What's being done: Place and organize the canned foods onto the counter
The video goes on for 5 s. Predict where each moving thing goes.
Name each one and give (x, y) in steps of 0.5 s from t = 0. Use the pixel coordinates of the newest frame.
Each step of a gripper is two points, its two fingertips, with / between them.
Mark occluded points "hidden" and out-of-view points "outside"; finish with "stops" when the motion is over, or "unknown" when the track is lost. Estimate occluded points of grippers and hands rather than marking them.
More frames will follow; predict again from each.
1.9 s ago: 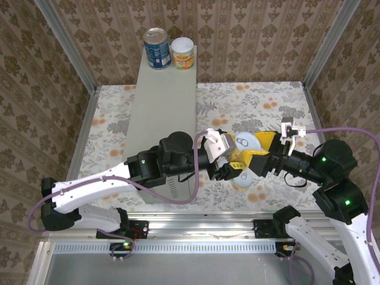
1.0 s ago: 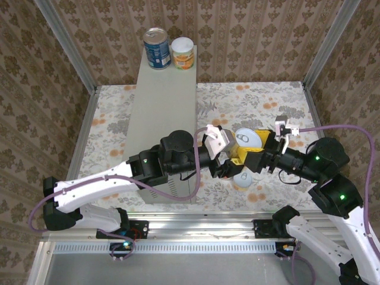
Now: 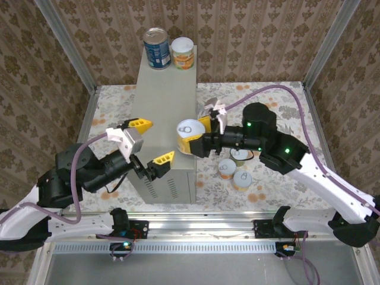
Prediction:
yellow can with pull tab: (191, 137) (172, 140) (169, 139) (170, 138) (167, 133) (154, 114) (152, 94) (152, 89) (153, 88) (153, 86) (155, 82)
robot's left gripper: (154, 125)/(174, 152) (139, 127)/(160, 152) (139, 125)/(163, 148) (156, 126)/(179, 148) (162, 123)/(179, 137) (146, 105)/(164, 114) (144, 85)/(159, 92) (147, 78)/(164, 85) (139, 80)/(159, 90) (145, 85)/(161, 93) (147, 81)/(162, 88)
robot's right gripper: (184, 140)/(192, 126) (162, 146)/(171, 129) (162, 145)/(176, 121) (206, 147)/(222, 120) (213, 153)/(230, 129) (209, 154)/(225, 130) (202, 154)/(218, 131) stops

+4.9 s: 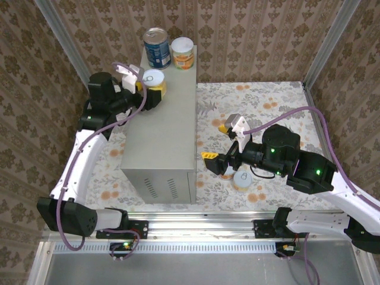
yellow can with pull tab: (154, 83) (156, 78) (157, 74) stops
robot's left gripper: (147, 82)/(161, 90) (148, 76)/(162, 84) (150, 72)/(163, 79) (149, 71)/(163, 77) (145, 74)/(164, 83) (122, 81)/(145, 86) (119, 77)/(140, 79) (124, 72)/(144, 75) (125, 72)/(144, 74) (125, 71)/(145, 74) (105, 82)/(127, 80)
robot's right gripper: (202, 153)/(219, 130) (205, 153)/(221, 130) (206, 153)/(222, 130) (206, 152)/(223, 130) (202, 148)/(221, 126) (199, 129)/(222, 113) (197, 128)/(221, 113) (197, 126)/(222, 112) (199, 124)/(224, 111) (202, 124)/(226, 111) (197, 99)/(223, 90)

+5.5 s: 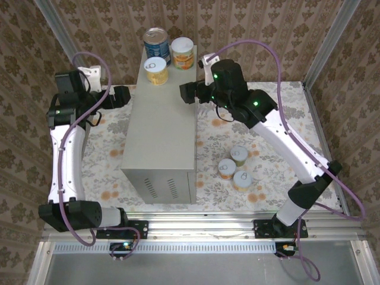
robot's left gripper: (106, 93)/(127, 92) (109, 94)/(130, 92) (112, 94)/(133, 92) (114, 94)/(135, 93) (114, 94)/(135, 93) (114, 94)/(135, 93) (114, 94)/(135, 93) (114, 94)/(135, 93) (114, 94)/(135, 93) (112, 95)/(133, 94) (136, 105)/(157, 115)
robot's right gripper: (185, 86)/(210, 79) (179, 80)/(203, 75) (185, 77)/(208, 74) (185, 74)/(208, 72) (184, 72)/(207, 71) (183, 71)/(206, 70) (182, 70)/(204, 69) (182, 69)/(204, 68) (181, 69)/(203, 68) (183, 77)/(204, 76) (201, 105)/(223, 103)

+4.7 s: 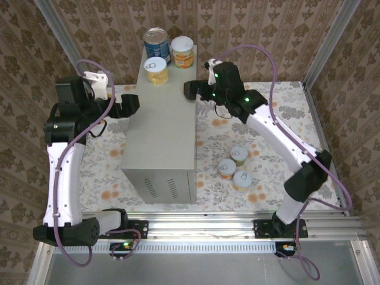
green can with pull tab: (239, 157) (239, 157) (239, 157) (239, 157) (239, 157) hidden hidden (237, 128) (227, 133) (218, 138) (211, 141)
robot's left gripper: (116, 97)/(138, 98) (149, 113)/(168, 127) (174, 134)/(189, 157) (191, 138)/(206, 163) (193, 136)/(208, 161) (193, 136)/(208, 161) (188, 134)/(203, 159) (190, 134)/(204, 160) (190, 132)/(202, 162) (197, 129)/(209, 160) (204, 130)/(213, 156)
robot's right gripper: (187, 87)/(209, 85) (215, 127)/(237, 126) (230, 154)/(253, 154) (229, 155)/(250, 156) (231, 155)/(249, 156) (235, 153)/(251, 153) (235, 138)/(251, 135) (234, 130)/(249, 123) (229, 133)/(241, 124) (219, 142)/(227, 131) (212, 145)/(220, 132)

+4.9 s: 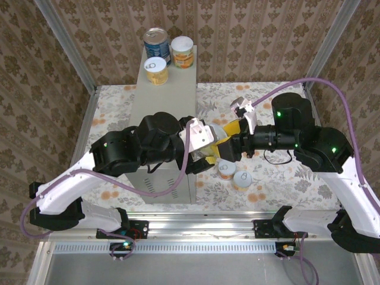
green can with pull tab: (211, 141) (208, 140) (201, 136) (196, 132) (183, 121) (177, 113) (173, 107) (172, 103) (178, 96) (183, 81) (182, 75)
robot's left gripper: (203, 129)/(213, 157) (201, 133)/(209, 155) (194, 130)/(204, 151) (191, 125)/(202, 145) (170, 115)/(190, 141) (119, 117)/(145, 140) (118, 119)/(145, 141) (123, 120)/(148, 142) (123, 120)/(149, 142) (126, 121)/(151, 143) (130, 120)/(155, 142)
robot's right gripper: (213, 146)/(221, 133) (207, 145)/(216, 128) (195, 148)/(206, 127) (193, 139)/(203, 123) (179, 126)/(191, 113) (169, 117)/(183, 106) (164, 107)/(182, 94) (167, 108)/(188, 93) (172, 106)/(190, 94) (178, 89)/(195, 80) (175, 84)/(192, 75)

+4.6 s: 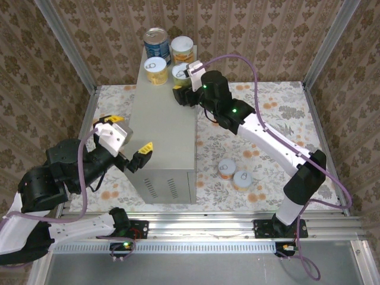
green can with pull tab: (183, 77) (182, 75) (181, 73) (180, 71) stops
robot's left gripper: (126, 121)/(151, 143) (131, 120)/(156, 142) (131, 120)/(155, 142) (130, 120)/(155, 141) (131, 120)/(156, 142) (133, 121)/(157, 142) (140, 120)/(163, 142) (142, 116)/(167, 136) (124, 117)/(151, 132) (125, 121)/(150, 135) (125, 121)/(150, 135)
robot's right gripper: (177, 87)/(195, 78) (175, 83)/(191, 74) (175, 80)/(192, 71) (175, 79)/(191, 71) (173, 80)/(192, 70) (177, 85)/(199, 74) (211, 106)/(235, 95) (214, 116)/(238, 105) (188, 88)/(208, 78) (174, 78)/(194, 69) (173, 78)/(193, 69)

